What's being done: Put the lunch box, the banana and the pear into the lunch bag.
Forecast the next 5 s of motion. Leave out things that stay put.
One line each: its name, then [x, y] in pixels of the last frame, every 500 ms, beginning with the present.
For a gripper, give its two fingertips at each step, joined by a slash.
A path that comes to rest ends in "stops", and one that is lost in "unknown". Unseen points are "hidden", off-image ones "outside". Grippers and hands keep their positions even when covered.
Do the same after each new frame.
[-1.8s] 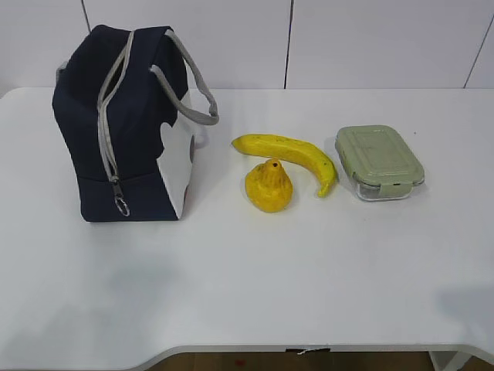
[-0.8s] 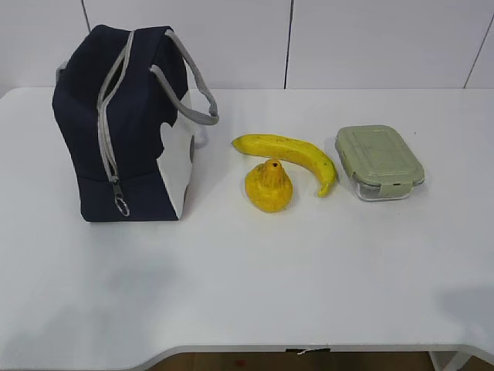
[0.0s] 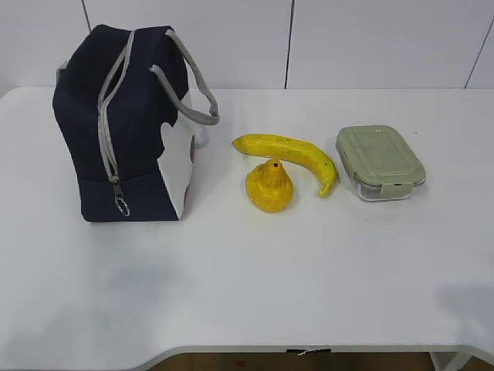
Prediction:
robot's right gripper: outside outside outside [468, 75]/outside [414, 91]/[451, 95] [391, 88]/[419, 99] [420, 118]/[439, 129] [405, 145]/[420, 157] [399, 144]/[414, 158] stops

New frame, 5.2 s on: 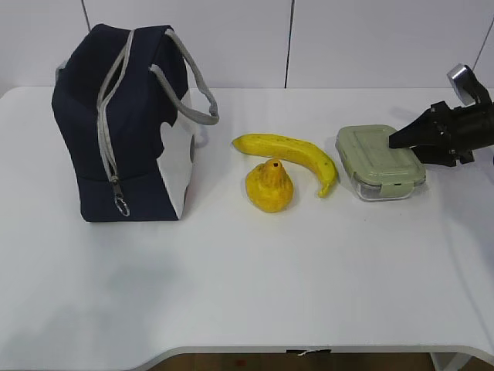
lunch box with green lid: [381, 162] [381, 161] [380, 161] [380, 159] [380, 159] [380, 157] [384, 145] [387, 133] [390, 124] stops
robot's left gripper: outside outside outside outside outside outside outside outside outside outside/[20, 12] [38, 44]/[70, 28]
robot's right gripper: [398, 146]/[410, 159] [399, 147]/[410, 159] [397, 142]/[408, 155] [397, 142]/[408, 154] [397, 142]/[408, 154] [397, 141]/[407, 155] [400, 134]/[410, 148] [407, 107]/[418, 122] stops

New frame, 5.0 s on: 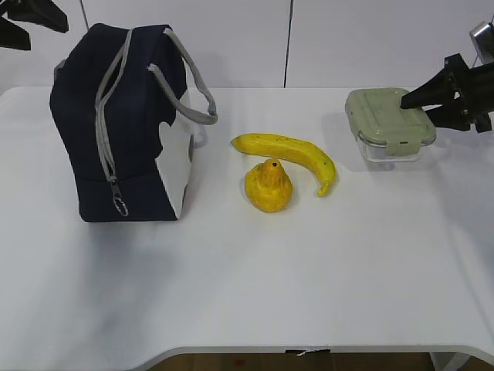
navy lunch bag: [126, 125] [126, 125] [126, 125] [126, 125] [124, 117] [126, 103] [161, 107] [161, 111] [157, 111] [155, 109] [164, 105]
lunch box with green lid: [390, 124] [390, 124] [390, 124] [390, 123] [395, 106] [399, 55] [342, 34] [272, 23] [225, 51] [211, 69] [181, 92]
robot's left gripper: [35, 41]/[67, 25] [63, 58]/[92, 41] [74, 67]/[97, 53] [90, 65]/[97, 60] [98, 56]/[99, 56] [116, 28]/[116, 28] [143, 34]/[144, 34] [152, 35]/[152, 35] [151, 34]/[151, 34] [154, 29]/[155, 29] [163, 23]/[163, 23]
robot's right gripper: [409, 105]/[420, 120] [409, 105]/[420, 120] [409, 105]/[420, 120] [409, 105]/[420, 121] [416, 85]/[427, 103] [428, 29]/[441, 51] [355, 3]/[370, 28] outside/[299, 8] [231, 15]/[254, 37] [230, 36]/[252, 53] [183, 66]/[207, 79]

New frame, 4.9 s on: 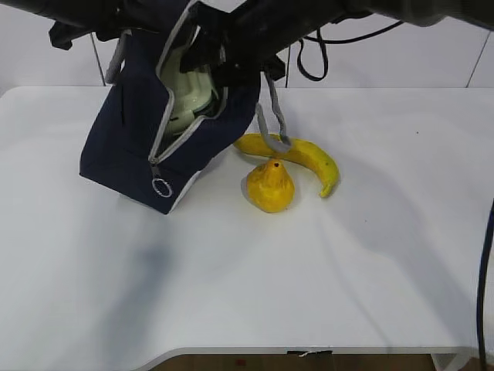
navy lunch bag: [165, 105] [157, 103] [136, 96] [148, 100] [151, 105] [148, 109] [144, 113] [137, 116] [139, 115] stops
lunch box with green lid: [184, 91] [167, 98] [151, 87] hidden hidden hidden [142, 148] hidden hidden hidden hidden
robot's left gripper: [162, 24]/[163, 24] [163, 22]/[163, 22] [162, 16]/[162, 15] [168, 12]/[168, 12] [168, 14]/[168, 13] [139, 15]/[139, 15] [116, 44]/[116, 44] [115, 55]/[116, 55] [117, 50]/[117, 49] [120, 46]/[120, 46] [120, 46]/[120, 46]
robot's right gripper: [189, 63]/[213, 77] [172, 67]/[197, 79] [159, 48]/[182, 60] [155, 70]/[178, 82] [144, 68]/[172, 82] [164, 60]/[193, 65] [255, 39]/[285, 39] [284, 93]/[312, 90] [308, 136]/[331, 124] [316, 148]/[337, 134] [312, 170]/[333, 157]

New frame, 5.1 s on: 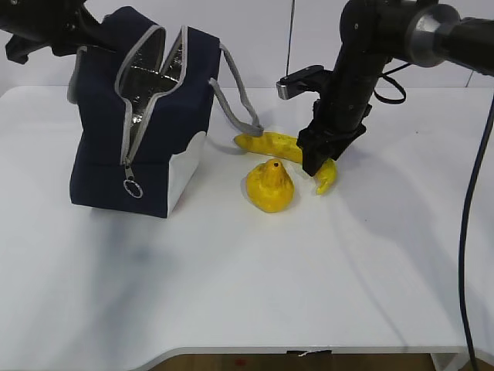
navy lunch bag: [141, 114] [141, 114] [141, 114] [141, 114] [141, 114] [141, 114] [141, 114] [143, 113] [149, 114] stops
yellow banana: [293, 155] [292, 155] [292, 155] [295, 152] [309, 125] [332, 48] [305, 14] [248, 3] [220, 39] [217, 66] [200, 71]
robot's left gripper: [120, 46]/[120, 46] [120, 46]/[120, 46] [120, 46]/[120, 46] [120, 46]/[120, 46] [120, 46]/[120, 46] [120, 46]/[120, 46] [120, 46]/[120, 46] [122, 43]/[122, 43] [123, 36]/[123, 36] [123, 33]/[123, 33] [131, 34]/[131, 34]
robot's right gripper: [312, 170]/[333, 156] [310, 162]/[330, 148] [308, 170]/[329, 157] [312, 172]/[325, 164] [331, 142]/[345, 133] [361, 67]/[378, 58] [299, 27]/[317, 31] outside/[250, 16] [196, 56]/[216, 70] [228, 94]/[249, 104] [208, 114]/[229, 124]

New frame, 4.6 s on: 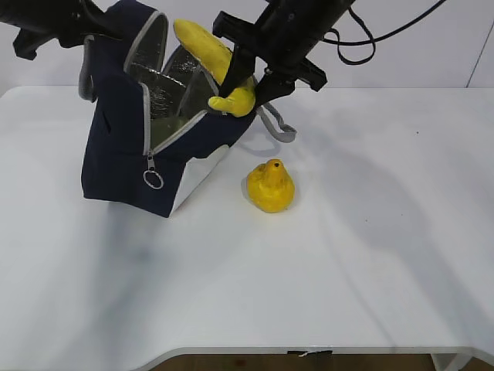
navy lunch bag: [154, 116] [152, 116] [150, 115] [146, 115] [143, 115] stops
lunch box with green lid: [155, 143] [154, 144] [153, 144] [152, 145] [145, 146] [144, 146] [145, 145] hidden hidden hidden hidden
yellow banana: [218, 68] [197, 71] [176, 74] [159, 75] [155, 80] [152, 80] [153, 82] [163, 67] [165, 108] [164, 117] [162, 117]
robot's left gripper: [123, 33]/[123, 33] [131, 35]/[131, 35] [132, 36]/[132, 36] [132, 37]/[132, 37] [136, 39]/[136, 39] [137, 40]/[137, 40] [137, 40]/[137, 40] [137, 39]/[137, 39] [139, 39]/[139, 39] [139, 41]/[139, 41] [138, 44]/[138, 44]
robot's right gripper: [228, 94]/[249, 104] [205, 113]/[226, 123] [178, 105]/[197, 116] [158, 90]/[177, 102] [151, 93]/[171, 102] [146, 93]/[170, 102] [140, 94]/[171, 104] [159, 67]/[191, 70] [160, 78]/[194, 80] [185, 40]/[221, 39] [216, 39]/[254, 35]

